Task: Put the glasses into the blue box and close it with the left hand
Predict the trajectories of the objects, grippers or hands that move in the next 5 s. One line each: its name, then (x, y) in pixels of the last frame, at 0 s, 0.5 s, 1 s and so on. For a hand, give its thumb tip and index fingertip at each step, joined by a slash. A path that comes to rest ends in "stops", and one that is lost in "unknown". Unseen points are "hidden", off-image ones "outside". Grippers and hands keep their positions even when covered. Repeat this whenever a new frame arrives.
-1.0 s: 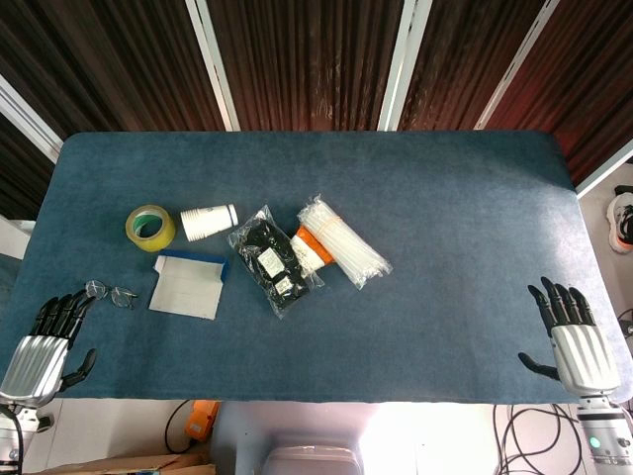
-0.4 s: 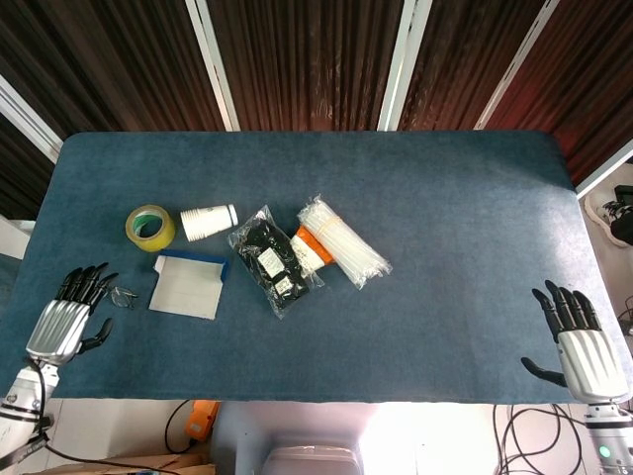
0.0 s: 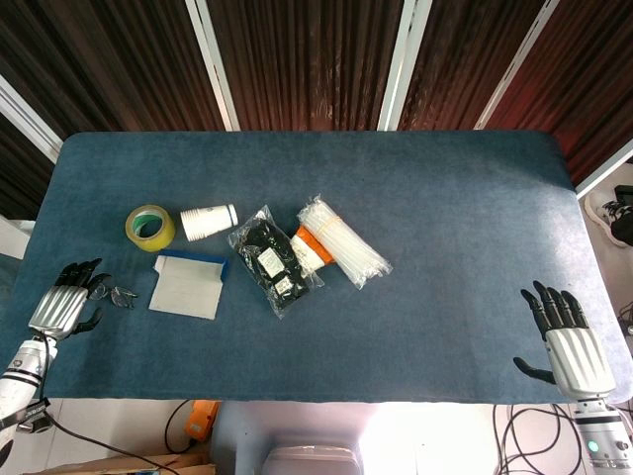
wire-rimmed glasses: (111, 295) (109, 296) (105, 300) (120, 289) (166, 277) (182, 274) (183, 273) (185, 269) stops
left robot hand: (100, 309)/(109, 275) (102, 306)/(106, 281) (101, 294)/(101, 284) (116, 287)/(114, 277) (161, 272)/(162, 264) (179, 268)/(180, 259) (180, 266)/(180, 257) (179, 263)/(178, 242) (175, 270)/(177, 228) (153, 311)/(165, 273) (152, 324)/(166, 286)
right robot hand: (514, 359)/(522, 291) (511, 363)/(518, 294) (510, 365)/(515, 296) (510, 366)/(513, 297) (510, 367)/(514, 297) (512, 367)/(517, 297) (512, 368)/(518, 297) (512, 369)/(516, 299) (510, 371)/(513, 300) (506, 374)/(507, 303) (507, 374)/(509, 304)

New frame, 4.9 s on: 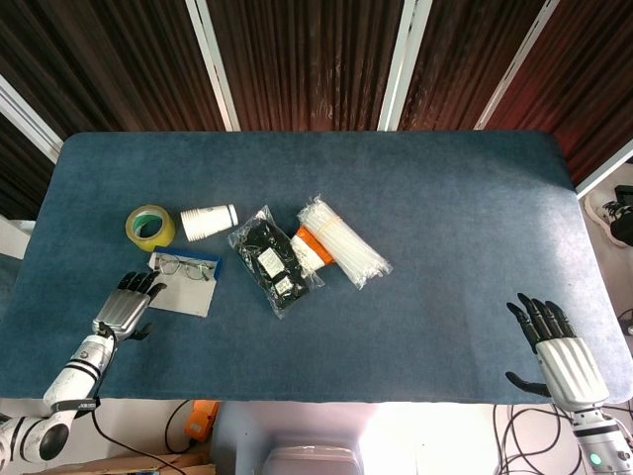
wire-rimmed glasses: (185, 267) (185, 267) (185, 267) (187, 266) (193, 263) (196, 261) (202, 273) (200, 293) (192, 297) (189, 299) hidden
blue box with grey lining: (182, 281) (182, 281) (182, 281) (184, 279) (191, 270) (195, 264) (201, 274) (200, 295) (193, 297) stops
left robot hand: (151, 325)/(165, 286) (157, 321)/(171, 287) (159, 318)/(172, 286) (163, 312)/(174, 284) (172, 296)/(178, 281) (181, 281)/(181, 275) (184, 283)/(184, 276) (176, 298)/(178, 290) (176, 285)/(177, 277) (183, 280)/(183, 266) (199, 277)/(204, 259)
right robot hand: (506, 374)/(508, 304) (508, 373)/(509, 303) (508, 373)/(509, 303) (508, 373)/(510, 303) (509, 372)/(512, 302) (510, 372)/(513, 302) (510, 372)/(513, 302) (505, 374)/(507, 304) (510, 373)/(513, 302) (511, 371)/(515, 301) (515, 370)/(521, 299)

